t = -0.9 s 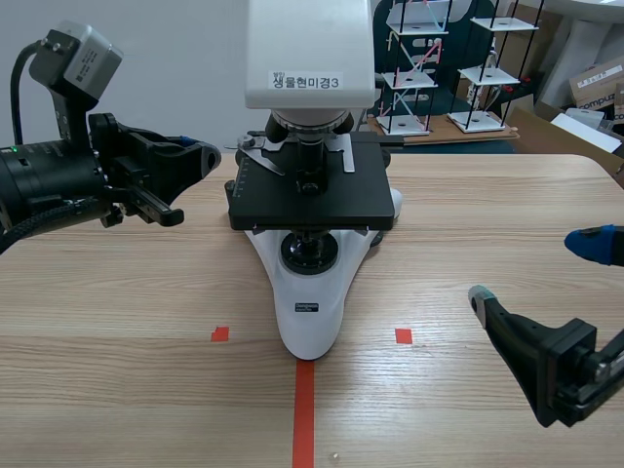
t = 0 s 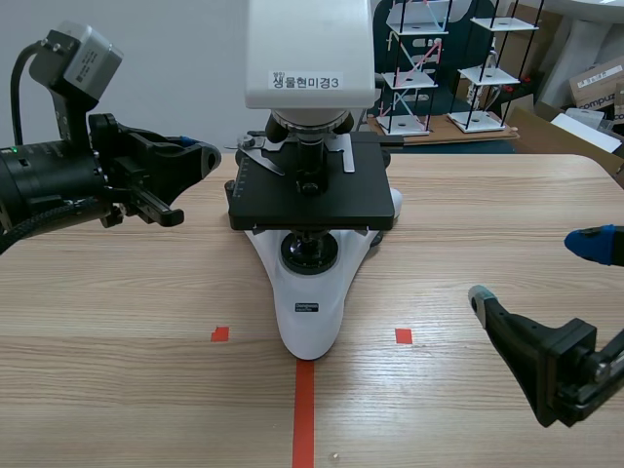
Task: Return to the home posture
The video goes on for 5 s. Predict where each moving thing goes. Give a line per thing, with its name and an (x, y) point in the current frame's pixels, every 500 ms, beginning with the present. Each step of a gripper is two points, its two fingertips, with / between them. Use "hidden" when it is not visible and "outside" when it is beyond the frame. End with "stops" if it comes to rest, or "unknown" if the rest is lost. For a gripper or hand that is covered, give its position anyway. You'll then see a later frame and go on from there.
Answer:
left gripper: (216, 156)/(198, 146) (202, 184)/(181, 175) (163, 226)/(126, 193) (161, 288)/(87, 215) (185, 317)/(80, 226) (184, 314)/(79, 226) (176, 304)/(73, 220) (176, 300)/(74, 216) stops

